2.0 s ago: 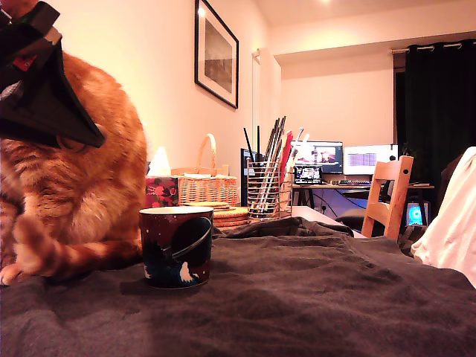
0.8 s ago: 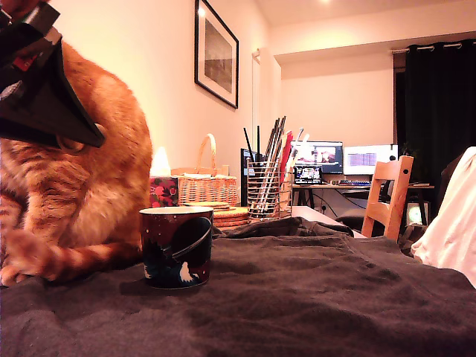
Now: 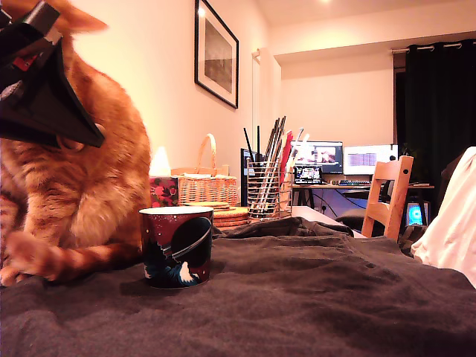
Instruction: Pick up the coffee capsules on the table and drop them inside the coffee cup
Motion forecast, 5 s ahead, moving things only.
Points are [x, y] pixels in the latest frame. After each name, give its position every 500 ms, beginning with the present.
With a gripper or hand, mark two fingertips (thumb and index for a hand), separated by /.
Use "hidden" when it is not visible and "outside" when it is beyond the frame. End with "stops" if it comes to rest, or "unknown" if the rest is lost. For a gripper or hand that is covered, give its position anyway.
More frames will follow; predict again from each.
human hand: outside outside outside outside outside outside outside [65, 67]/[80, 71] [15, 22]/[28, 26] outside outside

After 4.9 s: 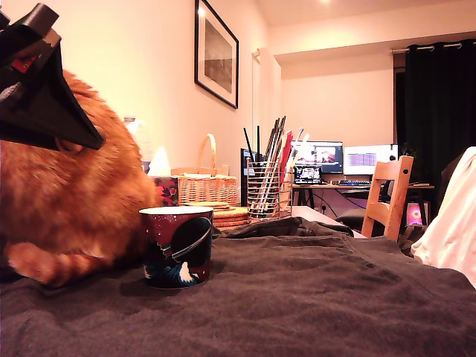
copper coffee capsule: [72, 141] [97, 119] [127, 142] [157, 164] [162, 179] [167, 186] hidden hidden hidden hidden hidden
gripper: [76, 147]/[96, 142] [104, 127]/[123, 119] [143, 138]/[162, 130] [162, 167]/[182, 161] [159, 179]/[180, 173] [166, 186]/[187, 181] [164, 201]/[189, 196] [159, 202]/[197, 194] [187, 189]/[193, 187] [203, 165]/[204, 165] [197, 144]/[197, 144]

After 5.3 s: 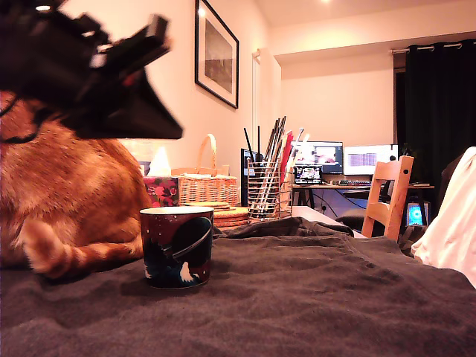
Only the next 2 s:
gripper: [178, 133]/[179, 133] [133, 148]/[133, 148] [82, 156]/[82, 156] [33, 175]/[33, 175] outside

